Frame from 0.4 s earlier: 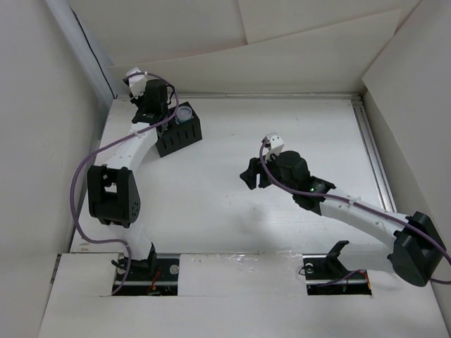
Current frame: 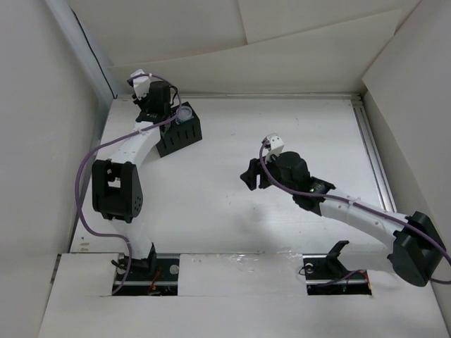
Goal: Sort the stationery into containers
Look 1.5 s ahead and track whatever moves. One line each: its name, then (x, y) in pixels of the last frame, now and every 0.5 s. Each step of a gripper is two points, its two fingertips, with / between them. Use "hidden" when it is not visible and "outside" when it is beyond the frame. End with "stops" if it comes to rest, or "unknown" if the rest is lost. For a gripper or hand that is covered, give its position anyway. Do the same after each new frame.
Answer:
robot's left gripper: (145, 107)/(150, 104) (149, 108)/(157, 102) (137, 98)/(158, 79) (149, 146)/(168, 134)
robot's right gripper: (240, 176)/(254, 169) (241, 175)/(254, 169) (248, 171)/(249, 171) (251, 167)/(266, 162)

